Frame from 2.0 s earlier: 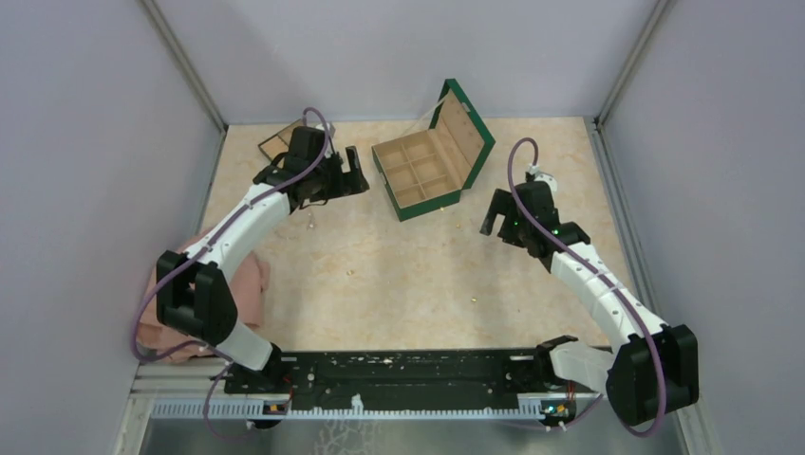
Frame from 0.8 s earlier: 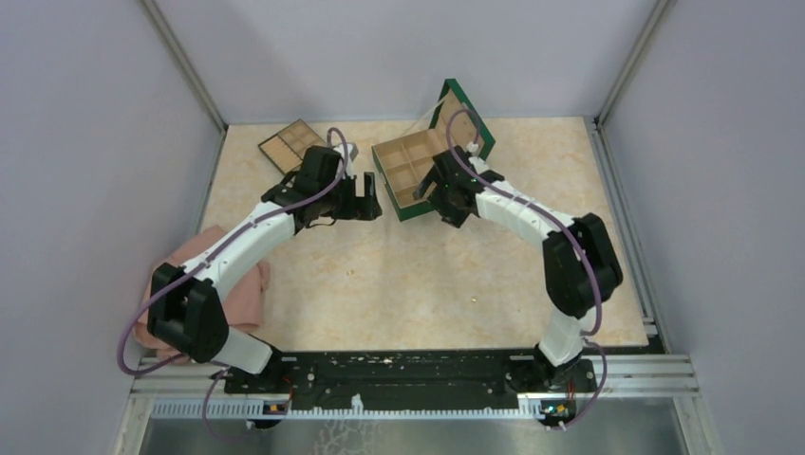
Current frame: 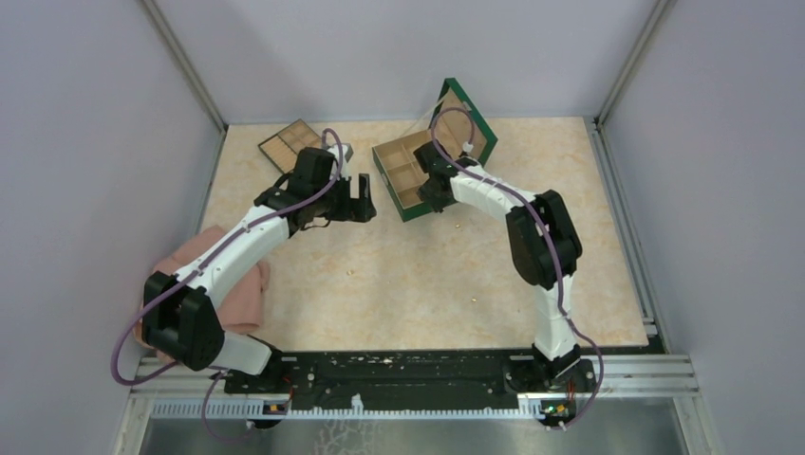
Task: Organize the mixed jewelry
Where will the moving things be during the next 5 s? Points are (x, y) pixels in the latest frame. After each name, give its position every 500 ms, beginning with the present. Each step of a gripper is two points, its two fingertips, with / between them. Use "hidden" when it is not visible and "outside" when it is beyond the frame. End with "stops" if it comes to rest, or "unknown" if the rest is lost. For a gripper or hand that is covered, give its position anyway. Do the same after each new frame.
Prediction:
green jewelry box with open lid: (435, 152) (406, 158) (399, 154) (392, 145) (396, 145) stops
robot's left gripper: (343, 210)/(374, 212) (343, 209)/(374, 212) (344, 210)/(375, 213) (344, 210)/(375, 212) (345, 202)/(376, 204) (328, 191)/(360, 190) (286, 203)/(318, 192) (279, 208)/(308, 193) (285, 201)/(307, 189) (283, 188)/(294, 180) (285, 185)/(288, 182)
robot's right gripper: (425, 200)/(430, 206) (435, 197)/(436, 197) (441, 182)/(442, 182) (434, 168)/(435, 168) (442, 171)/(455, 169) (444, 149)/(470, 147) (463, 177)/(491, 179) (469, 186)/(497, 191) (463, 193)/(491, 196) (463, 199)/(490, 202) (462, 203)/(489, 206)

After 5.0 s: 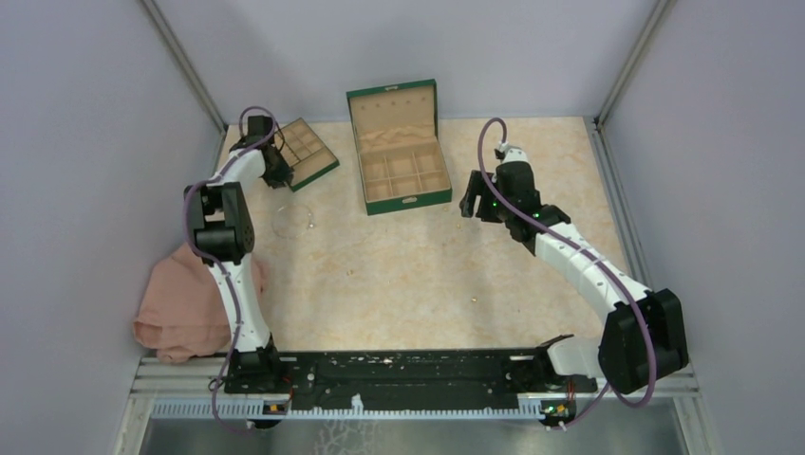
green tray with beige compartments: (299, 155) (298, 157) (283, 150) (356, 201) (406, 258) (410, 268) stops
robot's left gripper: (284, 185)/(288, 182) (280, 184)/(280, 184) (260, 183)/(260, 183) (322, 232)/(322, 232) (367, 280)/(367, 280) (375, 288)/(379, 289) (379, 254)/(410, 259) (337, 223)/(367, 217) stops
robot's right gripper: (462, 203)/(489, 206) (462, 205)/(488, 208) (460, 206)/(486, 209) (461, 206)/(487, 209) (474, 204)/(501, 210) (486, 216)/(510, 222) (477, 222)/(501, 225) (459, 226)/(476, 227) (451, 224)/(462, 223) (458, 225)/(463, 224) (460, 224)/(461, 224)

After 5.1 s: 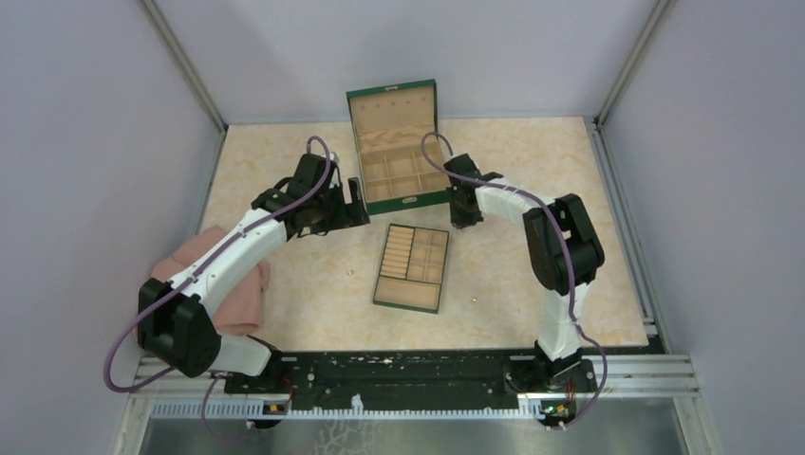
tiny gold earring: hidden (458, 214) (442, 225) (444, 230) (436, 230) stops
robot's left gripper: (337, 226)/(367, 220) (333, 226)/(364, 221) (331, 223)/(362, 220) (336, 225)/(366, 223) (336, 226)/(367, 223) (337, 226)/(367, 223) (336, 227)/(366, 224) (337, 261)/(365, 259) (337, 268)/(358, 269) (342, 267)/(355, 270) (350, 272)/(361, 275)
robot's right gripper: (460, 225)/(462, 225) (459, 213)/(460, 213) (441, 222)/(442, 223) (444, 231)/(445, 231) (438, 227)/(440, 228) (437, 231)/(442, 233) (442, 226)/(448, 227) (454, 210)/(463, 211) (456, 216)/(464, 217) (454, 222)/(462, 224) (454, 223)/(462, 224)

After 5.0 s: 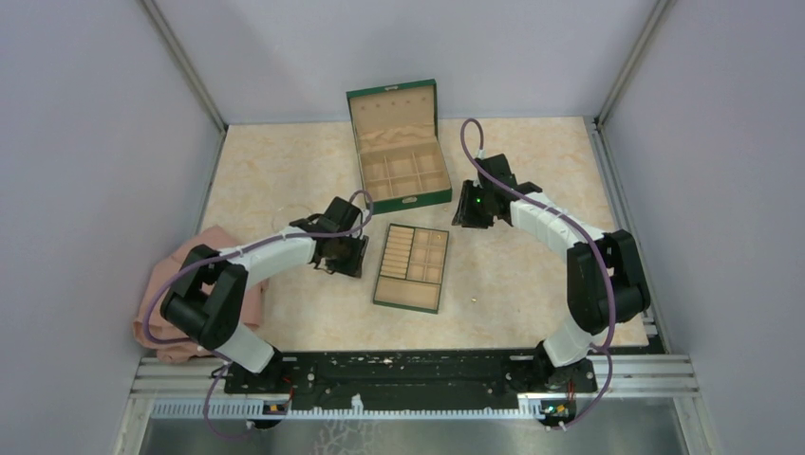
small pearl earring: hidden hidden (351, 273) (351, 273) (359, 263) (377, 245) (406, 235) (416, 237) (419, 247) (413, 258) (415, 265)
robot's left gripper: (351, 273)/(361, 276) (350, 273)/(358, 274) (349, 271)/(356, 273) (350, 273)/(354, 273) (355, 269)/(357, 269) (381, 241)/(382, 242) (409, 234)/(410, 234) (411, 225)/(412, 225) (419, 245)/(420, 245) (413, 261)/(414, 261) (416, 263)/(417, 263)
robot's right gripper: (454, 223)/(462, 224) (454, 223)/(462, 225) (455, 222)/(463, 224) (456, 222)/(464, 224) (457, 224)/(466, 225) (465, 221)/(473, 223) (493, 220)/(501, 223) stops

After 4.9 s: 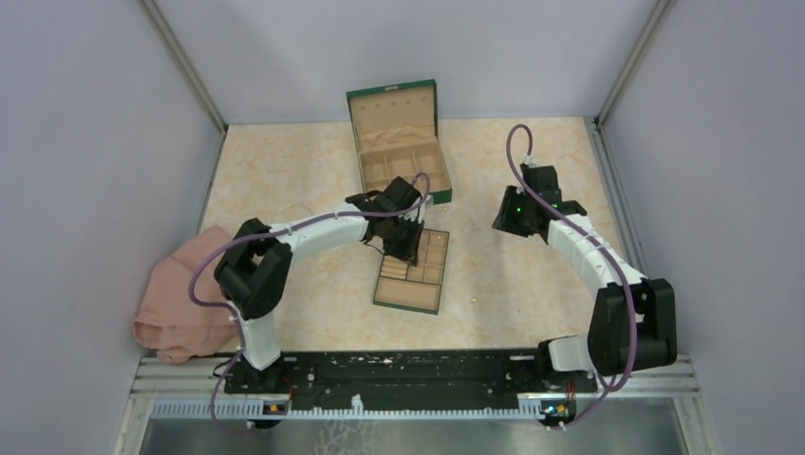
small pearl earring: (474, 299) (474, 299) (474, 299) (474, 299) hidden hidden hidden hidden (469, 272) (461, 236) (459, 221)
robot's left gripper: (415, 263)/(417, 264) (416, 266)/(421, 268) (414, 259)/(422, 262) (404, 232)/(416, 236) (377, 220)/(392, 222) (376, 224)/(392, 226) (375, 224)/(392, 226) (375, 224)/(393, 226) (376, 220)/(395, 221) (366, 204)/(383, 206) (364, 202)/(382, 204)
robot's right gripper: (495, 225)/(504, 227) (494, 225)/(503, 228) (491, 240)/(500, 242) (472, 282)/(483, 283) (466, 296)/(477, 298) (470, 301)/(480, 302) (473, 297)/(475, 297) (474, 296)/(475, 296) (474, 267)/(475, 268) (462, 235)/(462, 236) (459, 213)/(459, 214)

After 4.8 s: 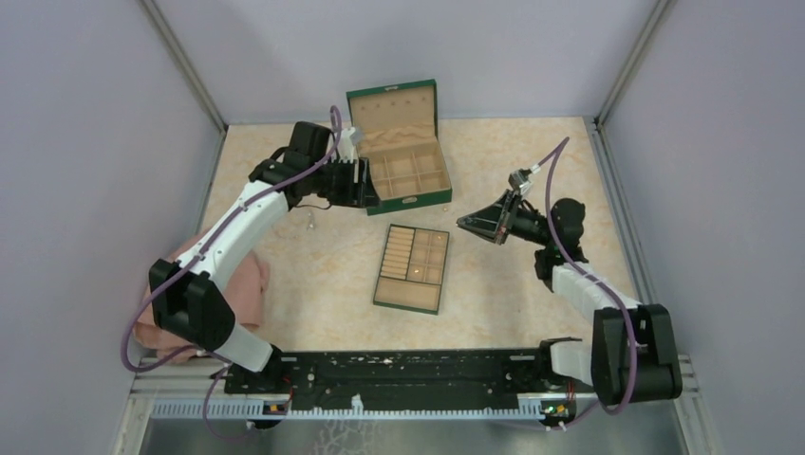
small pearl earring: (458, 222) (460, 218) (460, 211) (461, 206) (457, 212) (452, 221) (449, 222) (438, 221) (424, 241) (420, 269) (419, 271)
robot's left gripper: (364, 202)/(381, 204) (365, 202)/(382, 204) (365, 203)/(382, 205) (362, 195)/(380, 197) (355, 193)/(375, 196) (354, 195)/(373, 198) (353, 195)/(372, 198) (350, 194)/(371, 196) (342, 193)/(364, 194) stops
robot's right gripper: (458, 219)/(458, 220) (461, 213)/(460, 214) (461, 207)/(460, 208) (462, 201)/(461, 203) (456, 179)/(457, 179) (451, 223)/(451, 224) (451, 217)/(450, 218) (437, 208)/(437, 209) (424, 241)/(426, 242) (422, 270)/(424, 270) (420, 271)/(423, 271)

